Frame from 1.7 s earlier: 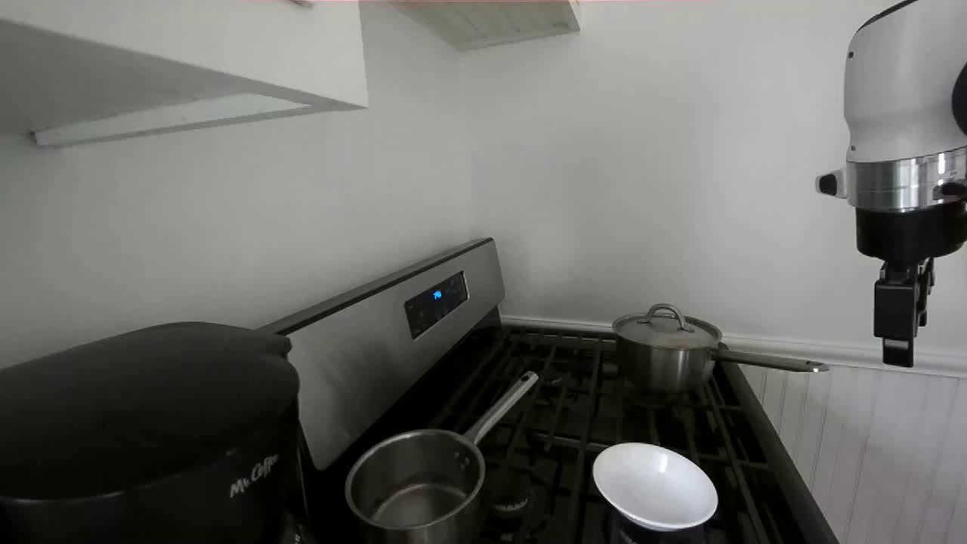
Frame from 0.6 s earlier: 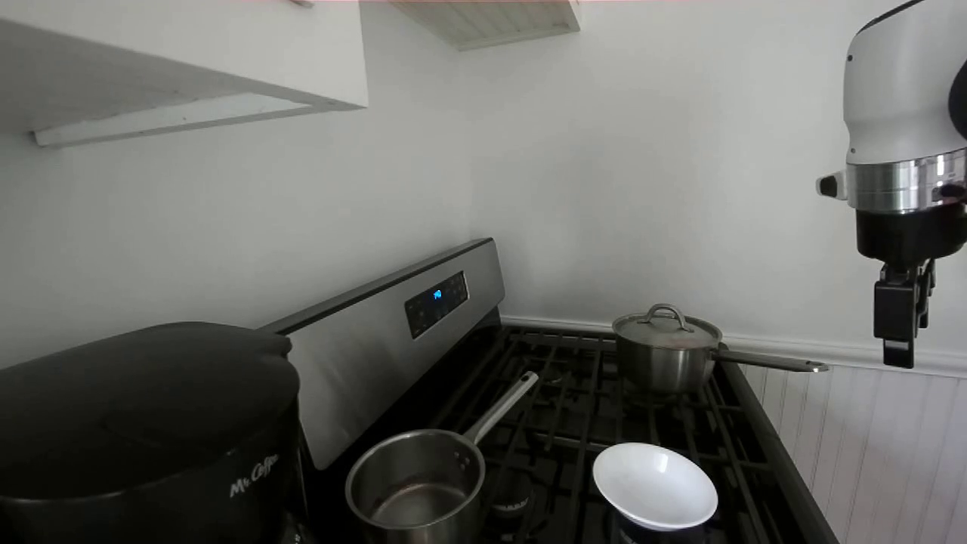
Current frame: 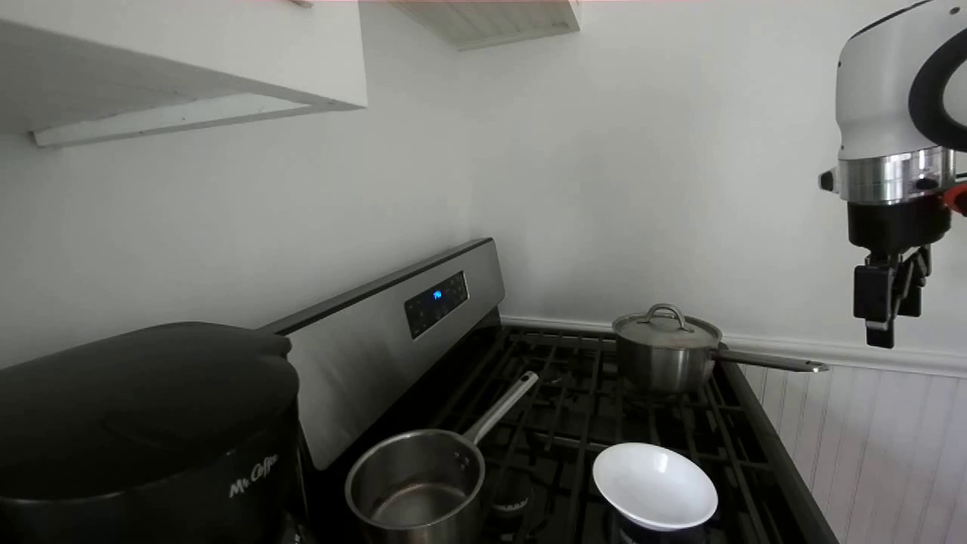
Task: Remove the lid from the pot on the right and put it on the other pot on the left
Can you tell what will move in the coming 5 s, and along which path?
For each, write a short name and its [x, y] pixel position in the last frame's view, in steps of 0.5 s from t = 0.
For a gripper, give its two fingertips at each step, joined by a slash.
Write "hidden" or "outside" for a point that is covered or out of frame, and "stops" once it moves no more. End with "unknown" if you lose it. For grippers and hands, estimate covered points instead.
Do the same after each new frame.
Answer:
steel pot lid with loop handle: [666, 328] [666, 328] [666, 328] [666, 328] [666, 328] [666, 328] [666, 328] [666, 328] [668, 327] [666, 317] [639, 291]
gripper: [906, 314]/[879, 344] [900, 308]/[872, 335] [862, 296]/[818, 313] [778, 279]/[735, 289] [766, 284]/[724, 293] [726, 276]/[691, 288] [687, 291]/[658, 303] [671, 313]/[658, 320] [666, 318]/[663, 320] [667, 315]/[665, 316] [645, 280]/[643, 281]

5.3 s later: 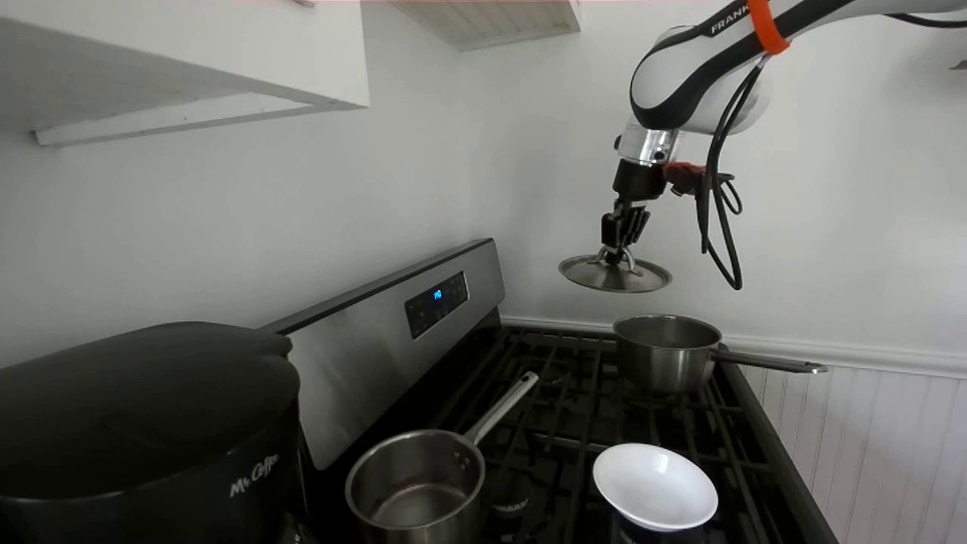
steel pot lid with loop handle: [615, 272] [589, 274] [541, 273] [460, 268] [441, 272] [420, 302] [415, 339] [411, 377] [408, 415] [414, 449] [419, 457]
gripper: [613, 263]/[611, 264] [569, 266]/[567, 267] [559, 260]/[558, 261] [461, 254]/[460, 255] [445, 261]/[444, 262] [424, 287]/[422, 288] [414, 332]/[411, 333] [412, 360]/[410, 362] [406, 392]/[403, 394] [413, 431]/[410, 435] [421, 430]/[417, 433]

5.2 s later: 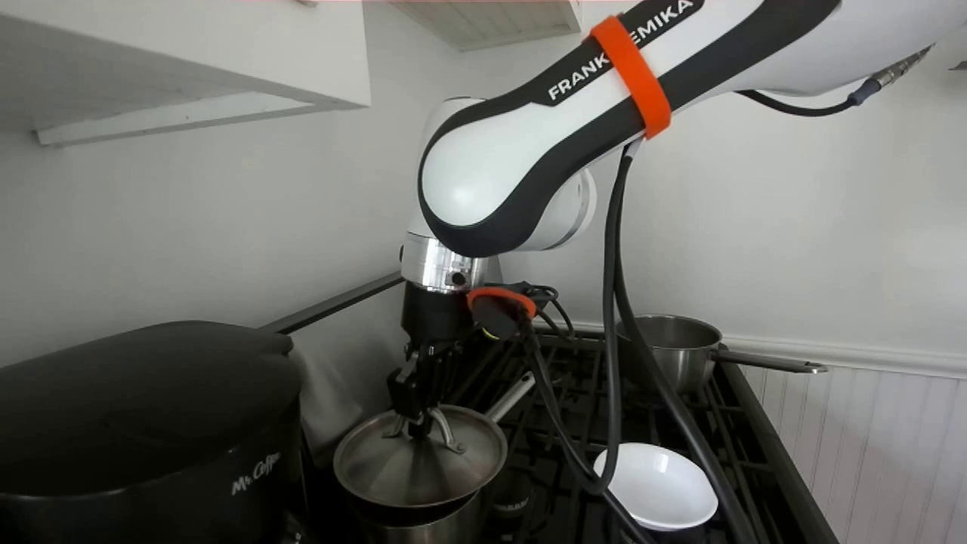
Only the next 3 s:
steel pot lid with loop handle: [420, 455] [418, 465] [415, 472] stops
gripper: [420, 431]/[417, 435] [418, 441]/[414, 445] [418, 440]/[412, 447] [425, 428]/[403, 449] [425, 364]/[390, 390] [428, 320]/[404, 339] [468, 305]/[456, 318]

